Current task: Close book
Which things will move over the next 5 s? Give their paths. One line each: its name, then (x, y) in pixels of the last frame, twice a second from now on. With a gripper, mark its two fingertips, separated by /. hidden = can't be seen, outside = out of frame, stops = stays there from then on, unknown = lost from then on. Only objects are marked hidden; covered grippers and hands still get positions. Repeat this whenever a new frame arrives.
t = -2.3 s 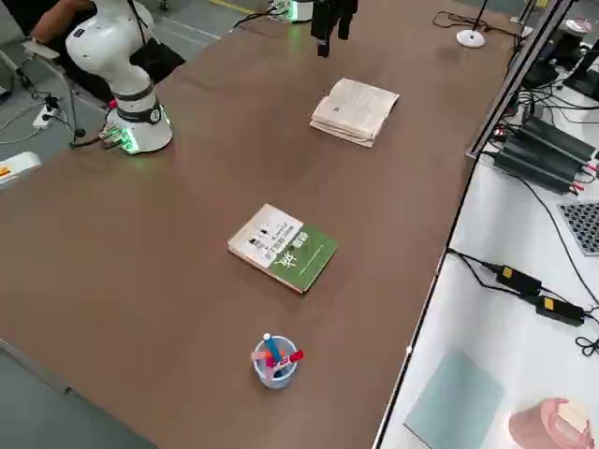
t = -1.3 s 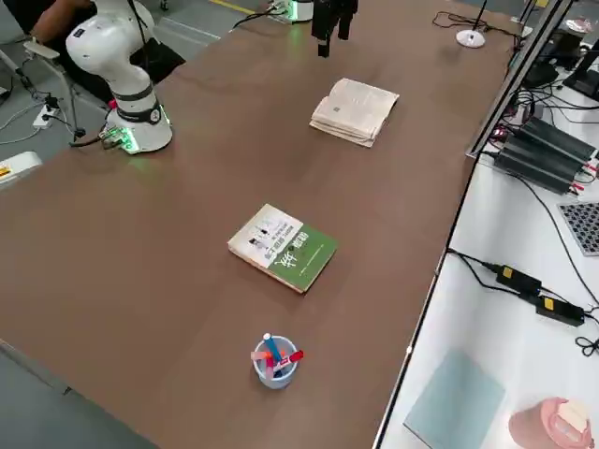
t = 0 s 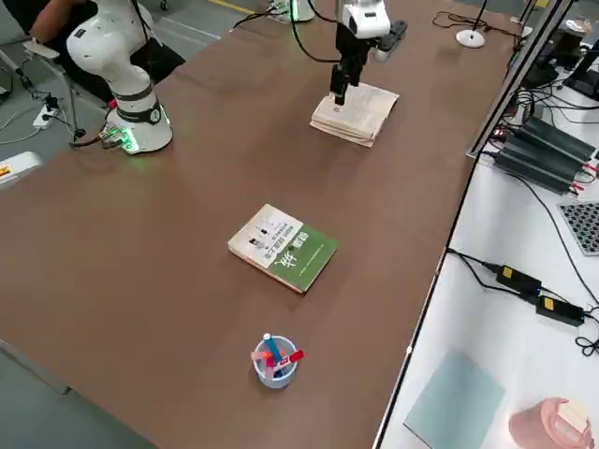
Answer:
left gripper: (339, 104)/(355, 85) (350, 112)/(354, 109) (352, 110)/(355, 108) (352, 111)/(355, 109) (351, 113)/(354, 111) (350, 115)/(352, 113) (348, 118)/(350, 116) (345, 122)/(348, 120) stops
right gripper: outside outside outside outside outside (411, 14)/(429, 8) (409, 21)/(427, 16) (407, 29)/(425, 24) (405, 32)/(424, 27) (404, 34)/(422, 30) (402, 37)/(421, 32)

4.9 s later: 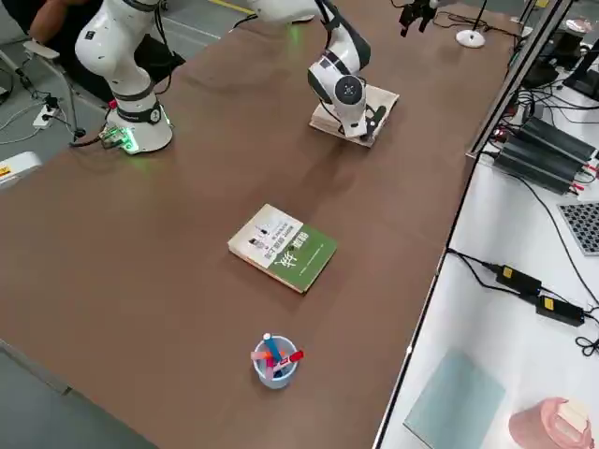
right gripper: (402, 37)/(421, 32) (402, 38)/(421, 33) (402, 39)/(420, 35) (402, 40)/(421, 35) (402, 40)/(421, 35) (402, 40)/(421, 36) (402, 41)/(421, 37) (402, 42)/(421, 38) (402, 43)/(420, 38) (401, 43)/(420, 39) (398, 49)/(419, 47)

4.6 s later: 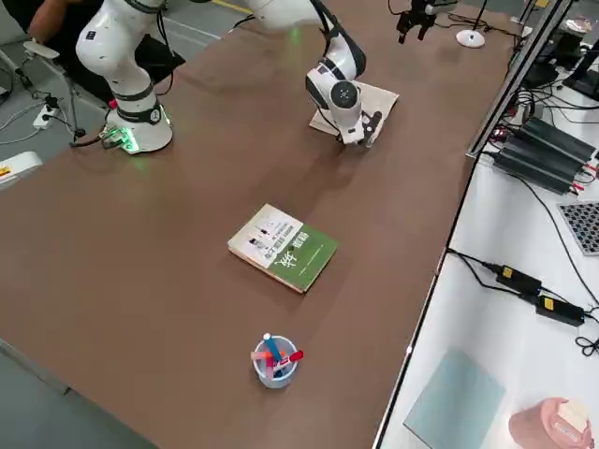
right gripper: (401, 43)/(420, 39) (397, 50)/(419, 48) (394, 58)/(417, 57) (391, 65)/(416, 66) (390, 71)/(415, 73) (389, 77)/(414, 80) (387, 83)/(412, 87) (384, 89)/(409, 93) (384, 93)/(408, 97) (386, 95)/(410, 100) (383, 97)/(406, 103)

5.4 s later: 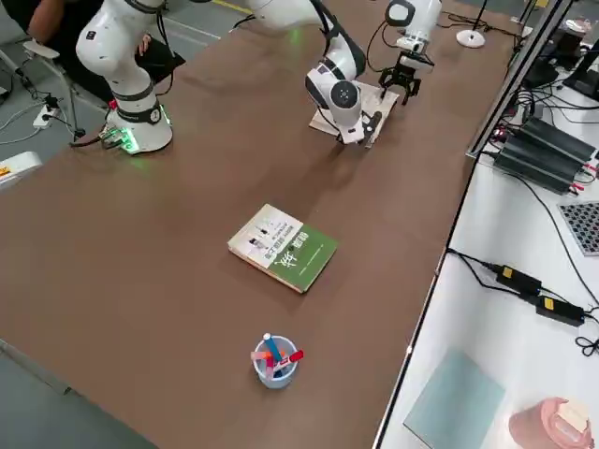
right gripper: (381, 98)/(403, 105) (379, 101)/(400, 108) (376, 103)/(397, 111) (374, 101)/(393, 111) (373, 98)/(392, 109) (374, 95)/(391, 108) (375, 91)/(391, 104) (376, 86)/(390, 101) (376, 82)/(390, 97) (376, 79)/(390, 94) (377, 76)/(390, 91)

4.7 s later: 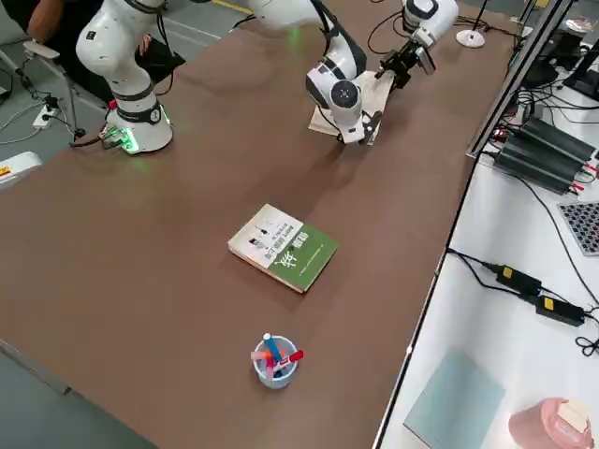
right gripper: (376, 78)/(389, 93) (378, 75)/(391, 90) (380, 72)/(392, 87) (381, 69)/(393, 84) (381, 67)/(393, 82) (380, 64)/(394, 79) (378, 62)/(393, 77) (377, 61)/(390, 75) (375, 60)/(387, 73) (374, 60)/(384, 73) (372, 60)/(382, 73)

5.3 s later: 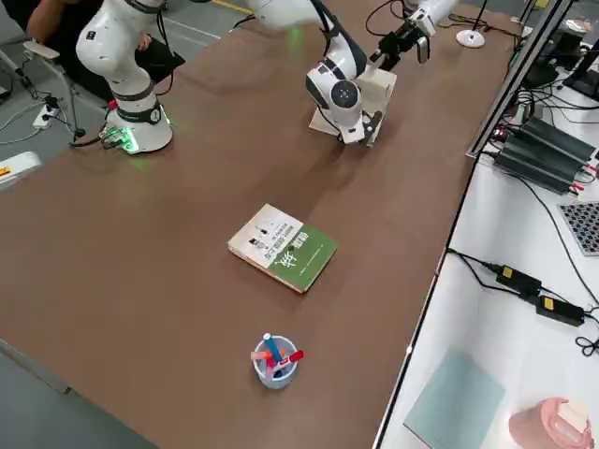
white paperback book: (354, 103) (351, 111) (348, 119) stops
left gripper: (341, 131)/(343, 129) (341, 132)/(344, 130) (342, 133)/(344, 131) (343, 136)/(345, 134) (344, 140)/(347, 138) (346, 147)/(349, 145) (350, 159)/(353, 157) (355, 173)/(358, 171) (359, 186)/(362, 185) (359, 161)/(362, 160) (359, 137)/(362, 136)
right gripper: (372, 60)/(380, 73) (373, 59)/(379, 73) (374, 59)/(378, 73) (384, 52)/(392, 63) (395, 44)/(410, 51) (410, 34)/(429, 36) (420, 26)/(441, 25) outside outside outside outside

